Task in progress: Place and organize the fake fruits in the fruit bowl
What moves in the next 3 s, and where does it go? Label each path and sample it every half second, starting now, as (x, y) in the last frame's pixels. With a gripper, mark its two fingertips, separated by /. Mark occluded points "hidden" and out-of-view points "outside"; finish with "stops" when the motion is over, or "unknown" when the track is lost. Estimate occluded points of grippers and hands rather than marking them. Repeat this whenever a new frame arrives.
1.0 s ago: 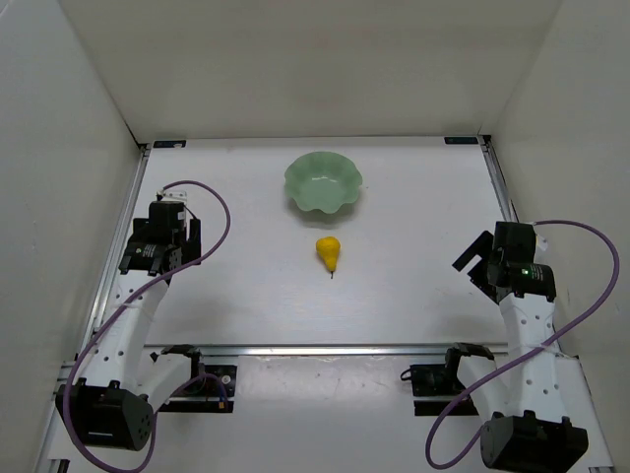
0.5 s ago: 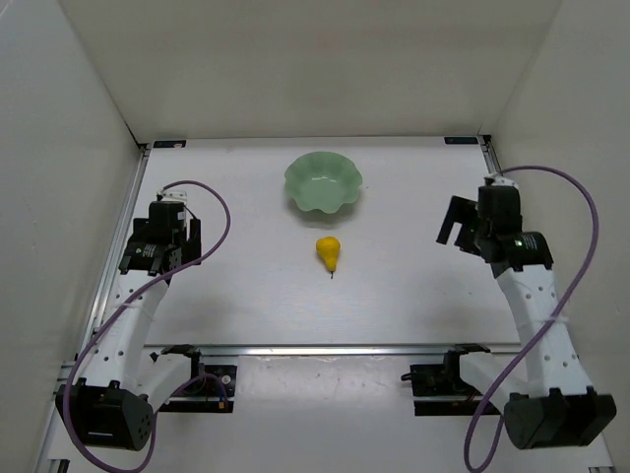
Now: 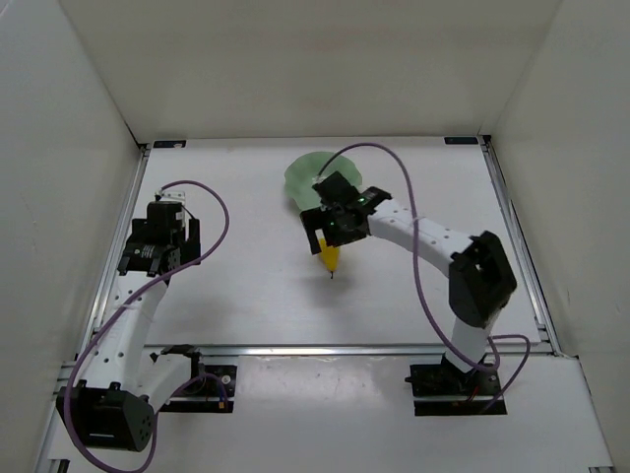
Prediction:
yellow pear: (328, 252) (328, 252) (309, 180) (330, 161) (318, 186) (324, 193) (324, 193)
right gripper: (315, 253)/(336, 246) (321, 257)/(342, 252) (303, 188)/(320, 186) (324, 159)/(343, 161) (360, 173)/(381, 175) (472, 217)/(491, 224) (471, 233)/(489, 240)

